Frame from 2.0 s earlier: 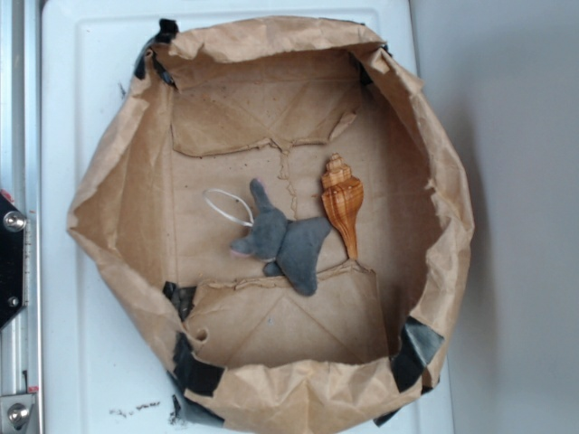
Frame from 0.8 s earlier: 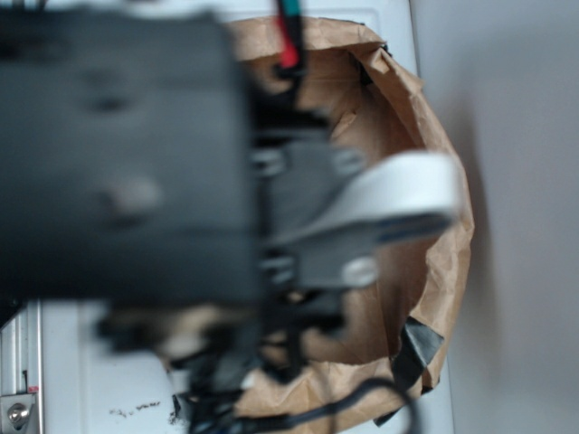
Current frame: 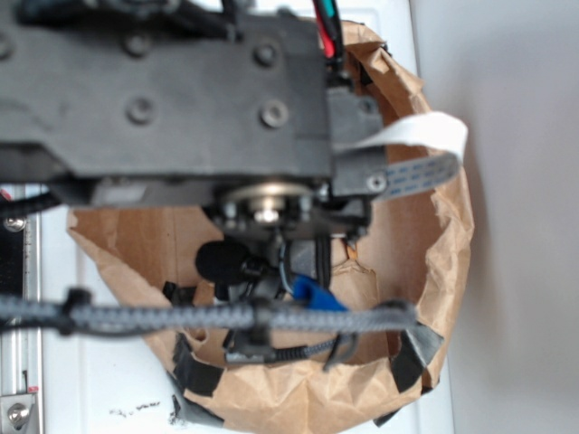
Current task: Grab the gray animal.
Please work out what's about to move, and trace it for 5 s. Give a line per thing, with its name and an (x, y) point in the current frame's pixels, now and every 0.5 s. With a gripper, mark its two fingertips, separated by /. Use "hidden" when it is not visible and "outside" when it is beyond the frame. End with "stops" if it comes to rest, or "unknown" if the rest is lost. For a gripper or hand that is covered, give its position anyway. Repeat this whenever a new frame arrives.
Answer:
black robot gripper: (267, 176)/(267, 271) (270, 177)/(270, 272) (287, 183)/(284, 275) (274, 187)/(270, 272) (233, 198)/(228, 272) (231, 206)/(223, 274) (256, 209)/(249, 278) (286, 210)/(277, 280) (331, 199)/(316, 269) (327, 201)/(312, 270) (322, 203)/(309, 271)

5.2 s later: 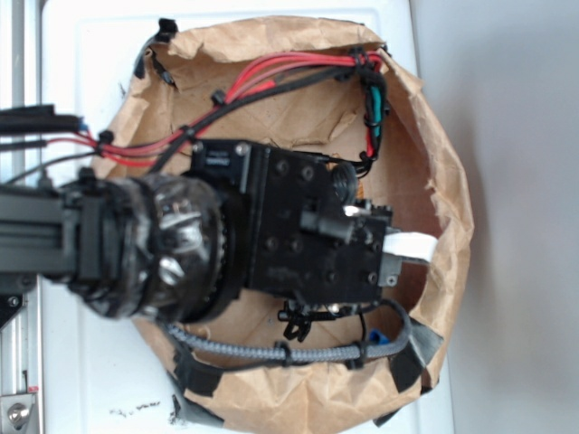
black robot gripper: (320, 203)/(308, 271) (320, 200)/(308, 271) (324, 167)/(314, 255) (322, 124)/(318, 223) (293, 142)/(289, 234) (279, 170)/(276, 257) (240, 199)/(233, 278) (250, 198)/(244, 280) (261, 198)/(254, 282) (272, 197)/(265, 284) (302, 193)/(297, 280)

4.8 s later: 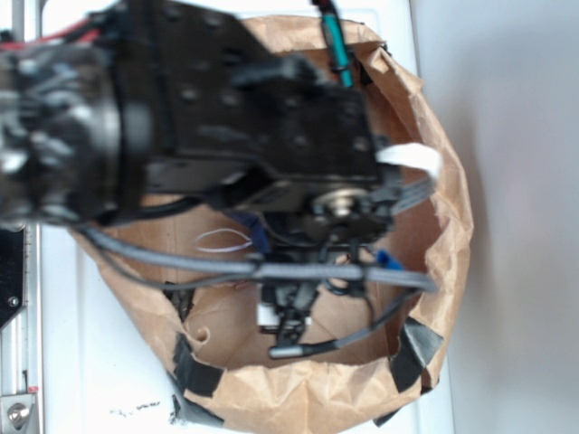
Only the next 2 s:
black robot gripper: (299, 194)/(292, 283) (308, 192)/(305, 275) (304, 197)/(301, 269) (306, 211)/(304, 256) (306, 221)/(305, 246)

